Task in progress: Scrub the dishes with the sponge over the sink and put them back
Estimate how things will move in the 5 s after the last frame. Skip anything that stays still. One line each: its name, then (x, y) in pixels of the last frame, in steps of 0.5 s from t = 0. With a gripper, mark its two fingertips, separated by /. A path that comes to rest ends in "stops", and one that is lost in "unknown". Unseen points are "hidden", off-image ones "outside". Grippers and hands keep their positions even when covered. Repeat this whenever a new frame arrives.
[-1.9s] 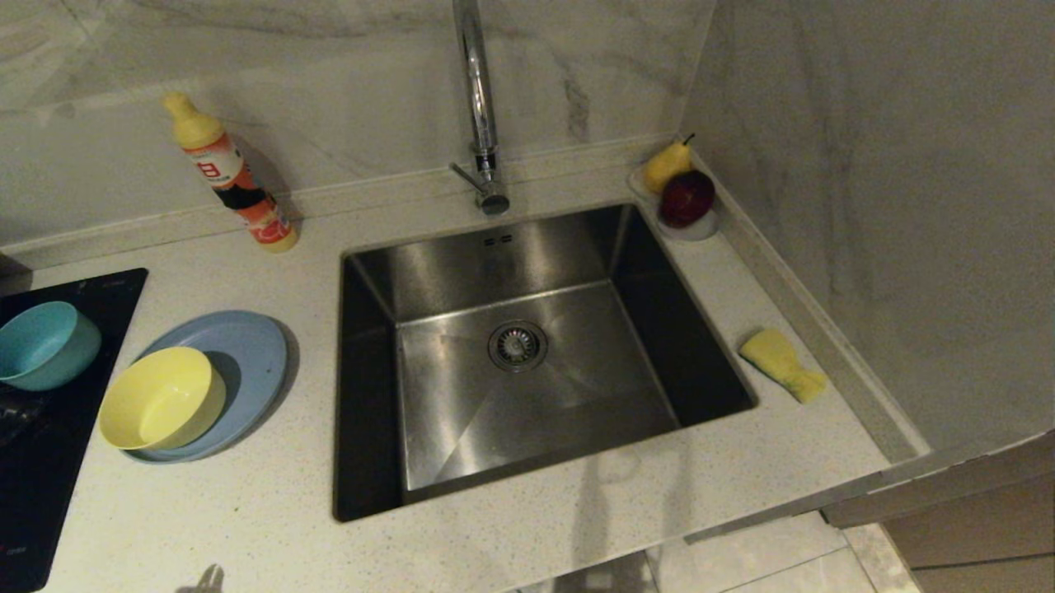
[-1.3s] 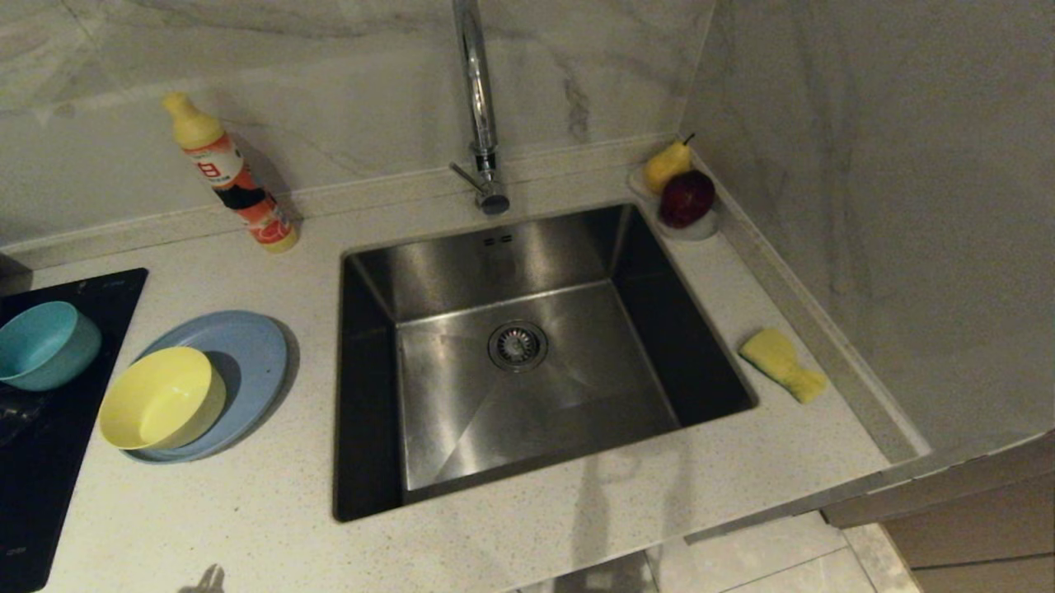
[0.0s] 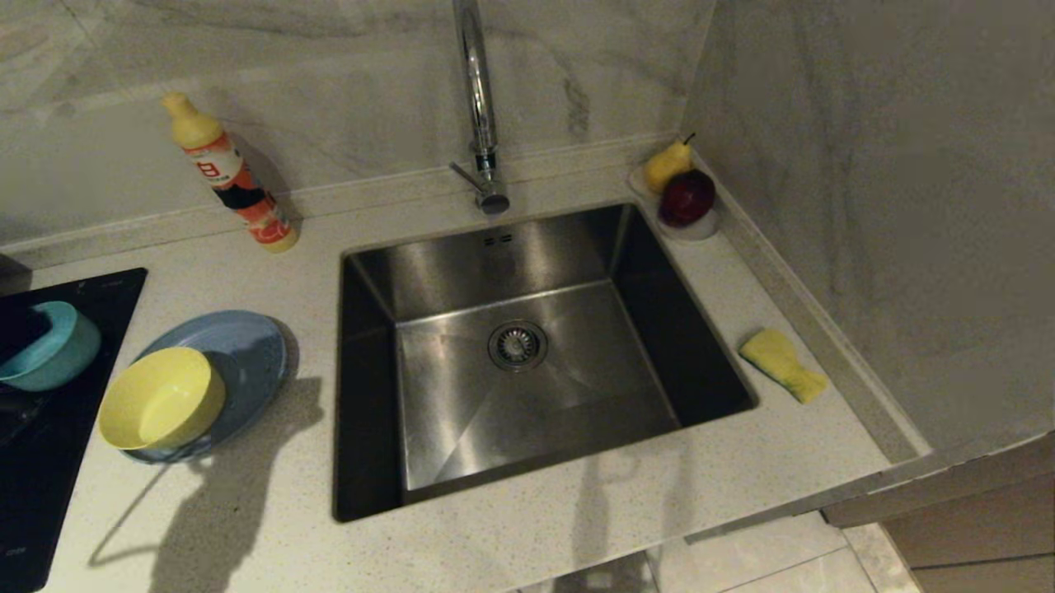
robot's left gripper: (36, 323)/(37, 323) (175, 258)/(216, 247) (199, 252)/(269, 235) (203, 229)/(282, 211) (202, 212)/(281, 192) (206, 206)/(283, 185) (201, 203)/(275, 182) (210, 199)/(281, 178) (216, 199)/(286, 179) (236, 193)/(270, 183) (226, 189)/(259, 179)

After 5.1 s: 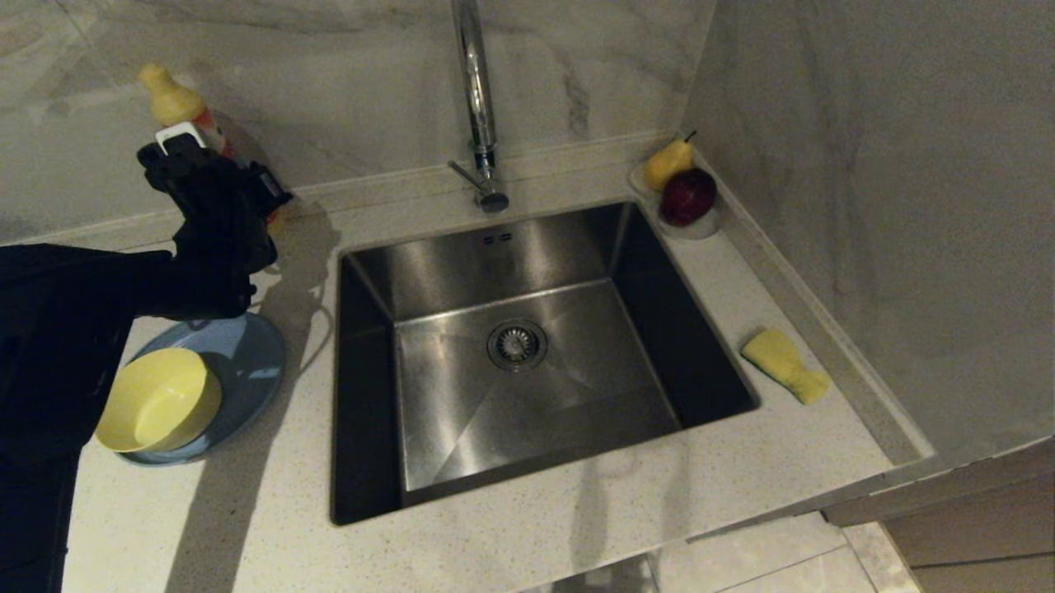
yellow dish soap bottle with orange label: (218, 155) (179, 112) (141, 70) (115, 35) (115, 18) (115, 1) (282, 3) (459, 7) (594, 38) (692, 95) (758, 149)
robot's left gripper: (213, 178)/(248, 166) (159, 113)/(200, 97) (103, 48)/(155, 30) (87, 35)/(155, 16) outside outside outside outside outside/(667, 9) (675, 123)/(732, 153) (695, 177)/(738, 215)

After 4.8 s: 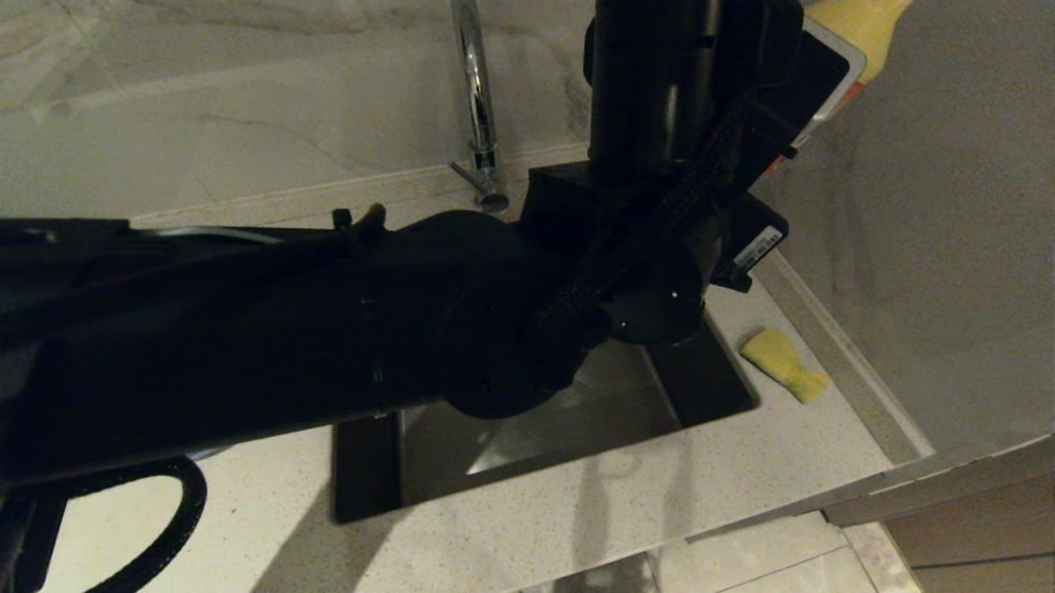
yellow dish soap bottle with orange label: (750, 129) (771, 179) (792, 229) (789, 260) (783, 289) (772, 316) (740, 327) (719, 343) (709, 356) (703, 365) (698, 356)
robot's left gripper: (689, 159)/(737, 195) (700, 201)/(739, 240) (710, 237)/(742, 277) (715, 265)/(744, 307) (720, 274)/(744, 316) (716, 291)/(732, 334) (693, 293)/(701, 334) (671, 308)/(677, 347) (661, 318)/(662, 357) (662, 333)/(660, 370) (653, 323)/(649, 360)

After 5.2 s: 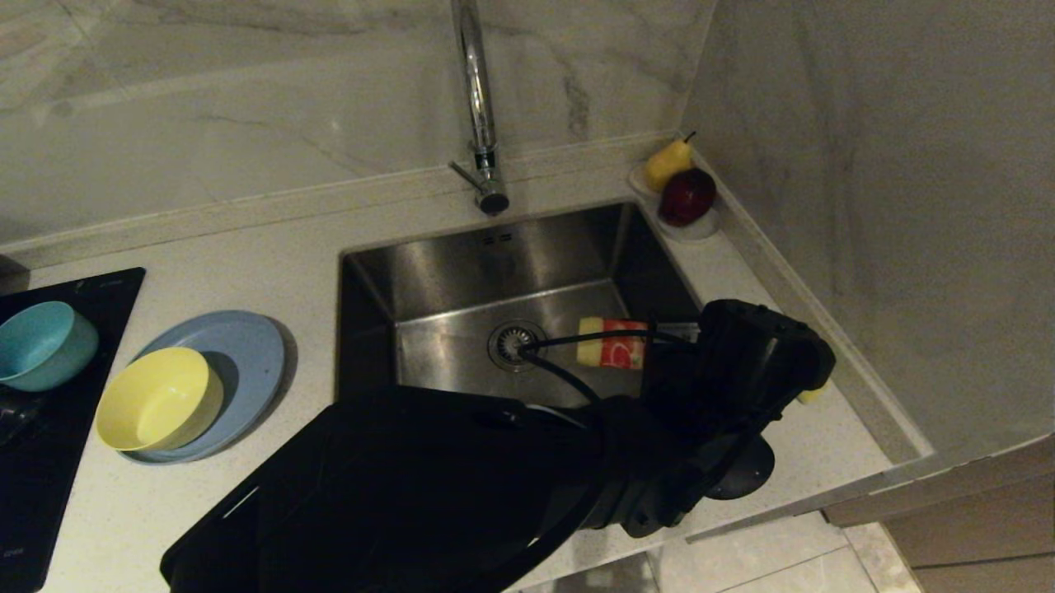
yellow dish soap bottle with orange label: (696, 352) (693, 347) (699, 356) (708, 368) (707, 369) (707, 365) (702, 362) (695, 359) (688, 360) (680, 355) (672, 350)
robot's left gripper: (654, 313)/(650, 351) (645, 305)/(641, 343) (657, 310)/(652, 347) (663, 327)/(659, 362) (664, 328)/(657, 364) (665, 324)/(656, 360) (659, 319)/(649, 354) (655, 323)/(646, 357) (648, 324)/(640, 358) (640, 318)/(633, 352) (634, 317)/(627, 351)

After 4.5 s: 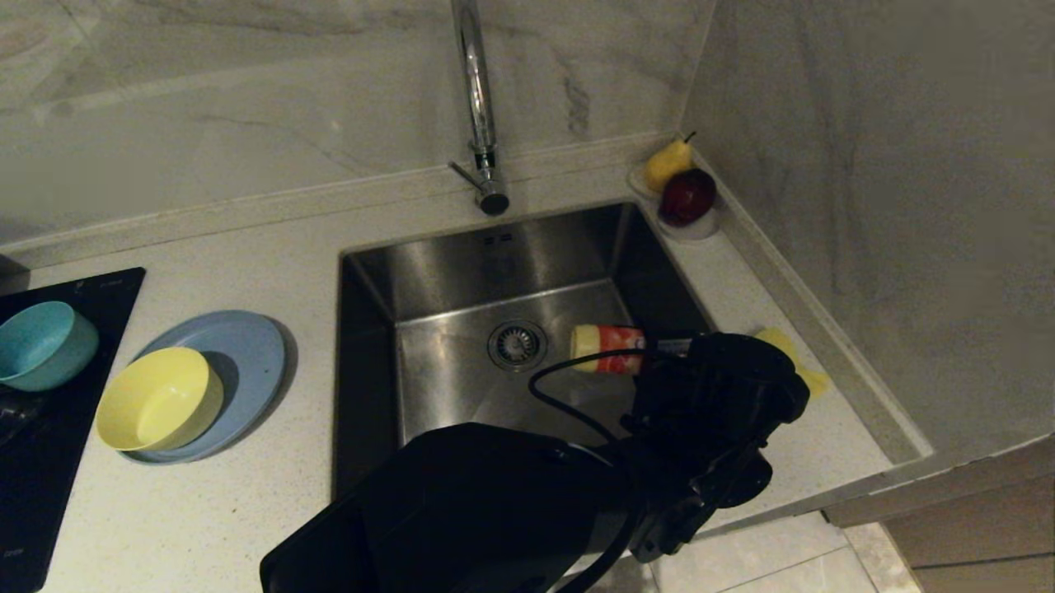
yellow dish soap bottle with orange label: (681, 356) (673, 350) (666, 347) (663, 351) (666, 356) (673, 361) (680, 366) (681, 362) (667, 359) (664, 355) (677, 286)
robot's left gripper: (642, 318)/(635, 352) (634, 317)/(628, 351) (624, 311)/(620, 344) (624, 319)/(619, 351) (631, 321)/(626, 353) (644, 327)/(638, 359) (648, 332)/(642, 364) (646, 330)/(641, 362) (632, 326)/(627, 358) (629, 326)/(625, 358) (625, 285)/(629, 318)

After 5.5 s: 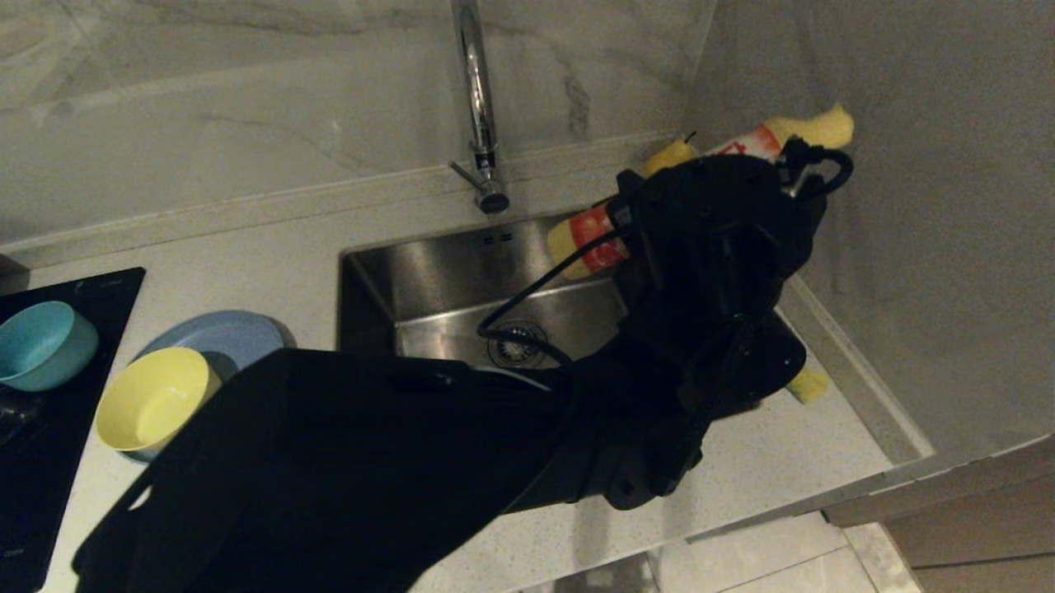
yellow dish soap bottle with orange label: (694, 194) (701, 91) hidden hidden hidden hidden (69, 3) (77, 72) (133, 134) (175, 164) (178, 170)
robot's left gripper: (627, 175)/(648, 214) (627, 43)/(666, 97) outside outside outside outside outside (53, 85)/(110, 68) (144, 180)/(189, 168) (173, 196)/(212, 184) (174, 191)/(211, 178)

